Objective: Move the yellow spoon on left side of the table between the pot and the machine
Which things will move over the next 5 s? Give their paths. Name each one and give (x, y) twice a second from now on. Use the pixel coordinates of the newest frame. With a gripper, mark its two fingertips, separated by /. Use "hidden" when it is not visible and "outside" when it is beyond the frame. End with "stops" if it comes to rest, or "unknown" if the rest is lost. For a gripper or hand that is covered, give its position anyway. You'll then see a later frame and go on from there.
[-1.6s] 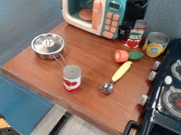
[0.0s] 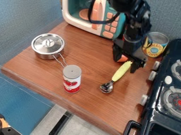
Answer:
yellow-handled spoon: (116, 77) (116, 77) (116, 77) (116, 76) (118, 73) (114, 52) (101, 37) (90, 32) (86, 36) (82, 40) (80, 43)
black robot gripper: (116, 61)/(132, 73) (115, 66)/(129, 75) (115, 71)/(126, 77) (116, 73)/(125, 78) (120, 68)/(129, 74) (113, 47)/(124, 50) (95, 35)/(106, 34) (82, 33)/(92, 29) (78, 37)/(86, 33) (75, 41)/(82, 38) (73, 42)/(82, 38)

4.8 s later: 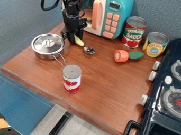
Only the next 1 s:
black robot gripper: (73, 44)/(80, 41) (75, 38)/(85, 33) (76, 32)/(90, 26)

